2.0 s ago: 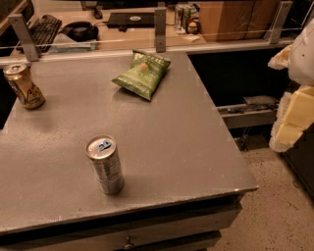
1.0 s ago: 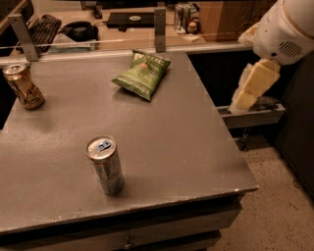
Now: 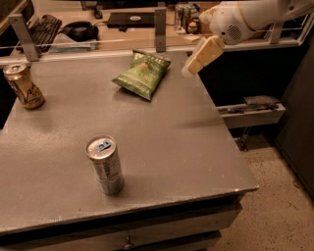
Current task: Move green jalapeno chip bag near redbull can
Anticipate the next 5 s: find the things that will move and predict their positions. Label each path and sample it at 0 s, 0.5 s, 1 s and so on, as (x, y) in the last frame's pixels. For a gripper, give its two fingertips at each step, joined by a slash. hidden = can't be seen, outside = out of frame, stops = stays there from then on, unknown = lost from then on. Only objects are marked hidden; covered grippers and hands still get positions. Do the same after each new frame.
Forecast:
green jalapeno chip bag: (143, 74) (143, 74) (143, 74) (143, 74) (143, 74) (142, 74) (141, 75) (144, 70) (147, 59) (158, 74) (162, 79)
robot gripper with yellow fingers: (185, 74)/(200, 17) (173, 71)/(191, 17) (152, 68)/(174, 21) (141, 72)/(163, 31) (129, 76)/(152, 42) (122, 79)/(141, 54) (122, 77)/(130, 68) (127, 70)/(133, 63) (133, 57)/(137, 50) (137, 41)/(138, 34) (137, 36)/(136, 30)

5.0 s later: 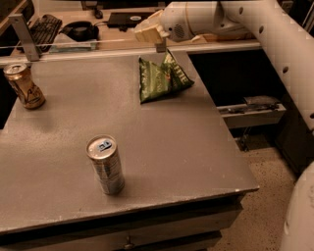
green jalapeno chip bag: (162, 79) (162, 79) (162, 79) (163, 79) (164, 79) (165, 79) (167, 77) (166, 72) (164, 59) (160, 48) (158, 48)
robot gripper with yellow fingers: (137, 36)/(136, 30) (136, 41)/(138, 29) (135, 57)/(144, 26) (141, 67)/(150, 34) (147, 77)/(156, 42) (151, 83)/(159, 52) (152, 79)/(157, 65) (151, 73)/(155, 62) (149, 58)/(153, 48) (145, 45)/(149, 35) (143, 46)/(147, 35)

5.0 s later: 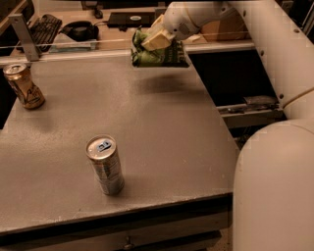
green jalapeno chip bag: (158, 48) (164, 56) (169, 68) (170, 83) (171, 98) (168, 115) (165, 133) (161, 141) (158, 146) (157, 148) (158, 150)
robot gripper with yellow fingers: (143, 46)/(147, 35) (148, 54)/(150, 44) (153, 67)/(155, 55) (155, 83)/(156, 71) (156, 98)/(156, 87) (153, 117)/(152, 105) (150, 135)/(148, 124) (147, 144)/(145, 132) (145, 149)/(141, 137) (149, 157)/(137, 131) (167, 175)/(129, 113)

